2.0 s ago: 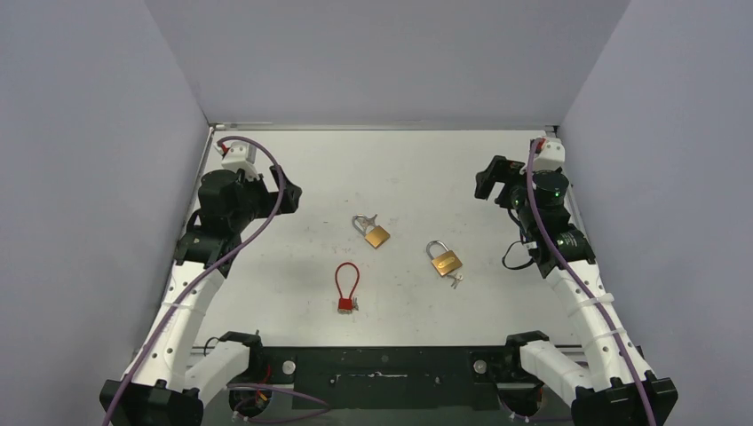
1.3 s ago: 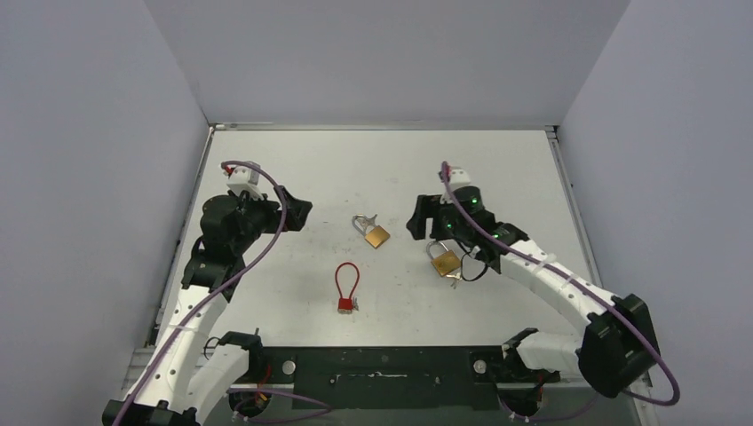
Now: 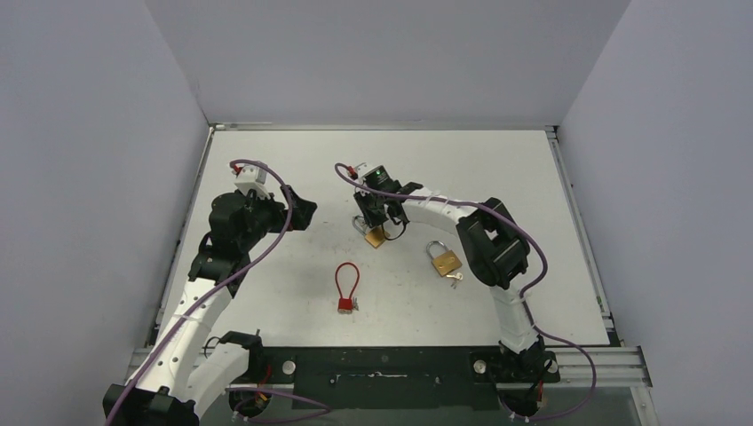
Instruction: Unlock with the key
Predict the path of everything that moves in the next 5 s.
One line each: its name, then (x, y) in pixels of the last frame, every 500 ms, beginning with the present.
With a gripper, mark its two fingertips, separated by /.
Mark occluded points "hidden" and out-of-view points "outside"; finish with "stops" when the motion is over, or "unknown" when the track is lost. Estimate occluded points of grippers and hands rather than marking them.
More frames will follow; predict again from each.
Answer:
small silver keys on a ring: (366, 222) (362, 220) (366, 212) (370, 204) (368, 198) (359, 195) (352, 193) (351, 193) (353, 190) (351, 200) (351, 201)
robot's left gripper: (283, 203)/(315, 203) (282, 203)/(314, 203) (282, 203)/(314, 203) (282, 203)/(314, 203) (309, 193)/(334, 194) (334, 175)/(344, 170) (346, 179)/(351, 175) stops
robot's right gripper: (367, 222)/(372, 219) (365, 219)/(370, 215) (367, 217)/(369, 216) (370, 216)/(372, 215) (379, 184)/(381, 183) (362, 184)/(363, 182) (358, 190)/(359, 188) (357, 191)/(358, 189) (361, 196)/(370, 178) (357, 195)/(366, 173) (350, 195)/(353, 182)

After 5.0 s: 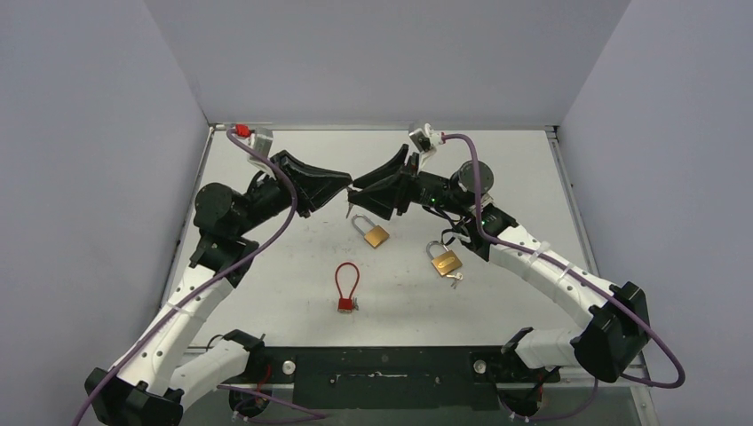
small silver keys on a ring: (351, 201) (355, 201) (352, 202) (372, 200) (397, 230) (410, 248) (413, 253) stops
robot's left gripper: (350, 175)/(351, 176) (351, 174)/(352, 175) (351, 173)/(351, 174) (324, 164)/(345, 165) (340, 213)/(370, 208) (356, 227)/(377, 221) (363, 218)/(377, 214) (363, 217)/(369, 215) (371, 217)/(373, 217) (371, 223)/(378, 223) (373, 224)/(375, 224)
robot's right gripper: (350, 195)/(354, 182) (350, 195)/(353, 184) (351, 190)/(352, 189) (367, 191)/(368, 189) (399, 226)/(401, 226) (411, 246)/(413, 245) (413, 251)/(415, 250) stops

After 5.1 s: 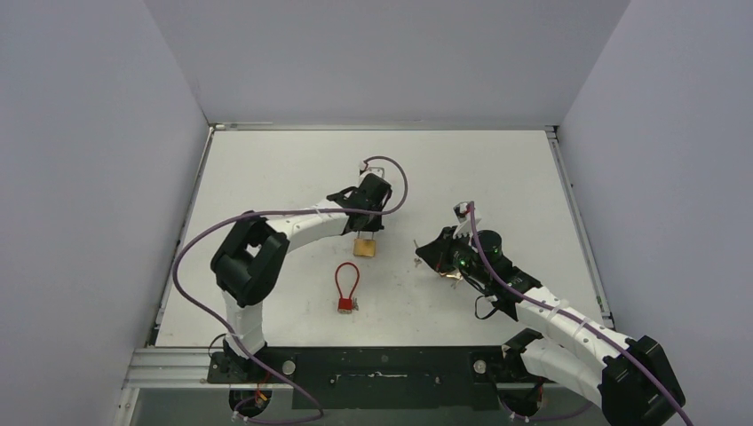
long-shackle brass padlock: (365, 242) (377, 226) (380, 221) (380, 220) (379, 221) (376, 224) (371, 239) (371, 245) stops
robot's left gripper: (372, 224)/(375, 224) (380, 214)/(382, 214) (377, 211)/(391, 212) (383, 213)/(395, 214) (380, 214)/(388, 215) (384, 215)/(386, 216) (379, 229)/(381, 230) (380, 232)/(383, 233) (376, 243)/(378, 244) (375, 245)/(378, 247) (362, 241)/(387, 249)

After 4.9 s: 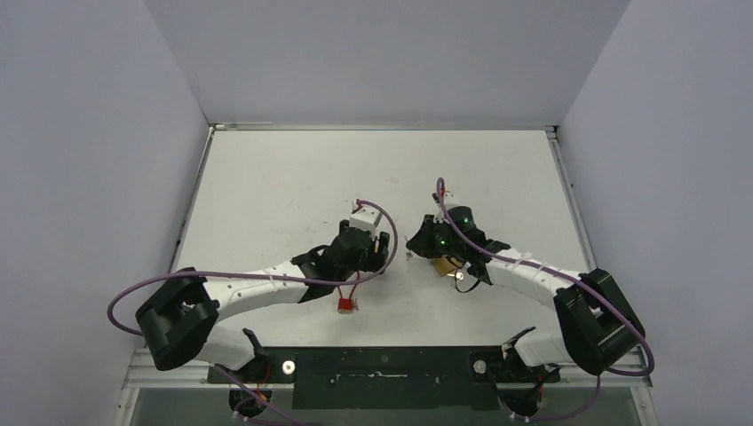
long-shackle brass padlock: (374, 249) (374, 251) hidden hidden hidden hidden (391, 174) (390, 184) (389, 201) stops
robot's left gripper: (363, 243)/(386, 251) (359, 233)/(391, 230) (361, 252)/(384, 248) (371, 249)/(377, 249) (372, 248)/(384, 249) (375, 247)/(381, 248) (387, 192)/(393, 193) (396, 197)/(399, 198) (395, 213)/(397, 214) stops

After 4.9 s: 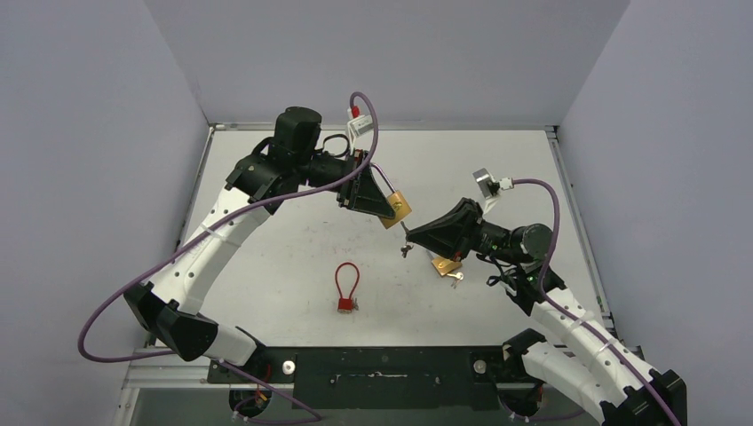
long-shackle brass padlock: (388, 201) (387, 201) (385, 203) (380, 208) (375, 198) (369, 186) hidden hidden hidden hidden (365, 237)
small silver keys on a ring: (406, 239) (404, 237) (403, 238) (400, 243) (403, 240) (411, 235) (418, 234) (424, 235) (428, 237) stops
robot's left gripper: (393, 212)/(395, 213) (392, 213)/(394, 214) (391, 214)/(393, 215) (387, 220)/(388, 222) (388, 212)/(390, 213) (364, 190)/(370, 190) (354, 233)/(360, 232) (359, 241)/(364, 239) (361, 242)/(367, 240) (352, 241)/(374, 233) (327, 197)/(358, 193)
robot's right gripper: (409, 234)/(409, 232) (406, 231)/(406, 230) (405, 231)/(404, 230) (402, 236)/(402, 235) (401, 230)/(401, 229) (412, 228)/(413, 226) (422, 227)/(425, 227) (428, 231)/(430, 231) stops

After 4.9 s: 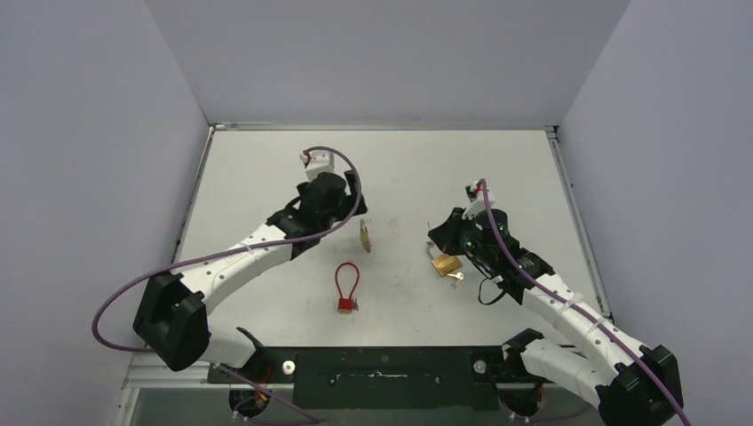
long-shackle brass padlock: (365, 237) (365, 237) (365, 237) (365, 237) (369, 234) (374, 235) (376, 237) (376, 238) (378, 226) (379, 195) (392, 189)
small silver keys on a ring: (429, 237) (431, 236) (432, 235) (433, 235) (433, 235) (434, 234) (434, 234) (435, 234) (434, 234) (421, 233) (405, 238)
robot's left gripper: (331, 204)/(362, 198) (343, 171)/(360, 199) (375, 210)/(371, 240) (368, 225)/(364, 241) (367, 234)/(367, 237) (376, 226)/(378, 231) (376, 230)/(381, 242) (374, 240)/(379, 250) (379, 241)/(382, 246) (381, 199)/(385, 202) (397, 196)/(400, 198)
robot's right gripper: (430, 233)/(432, 233) (431, 233)/(433, 233) (432, 231)/(434, 231) (432, 231)/(435, 231) (433, 230)/(436, 230) (435, 228)/(437, 228) (435, 230)/(437, 230) (436, 229)/(438, 229) (436, 229)/(438, 229) (422, 228)/(424, 228) (405, 233)/(406, 232)

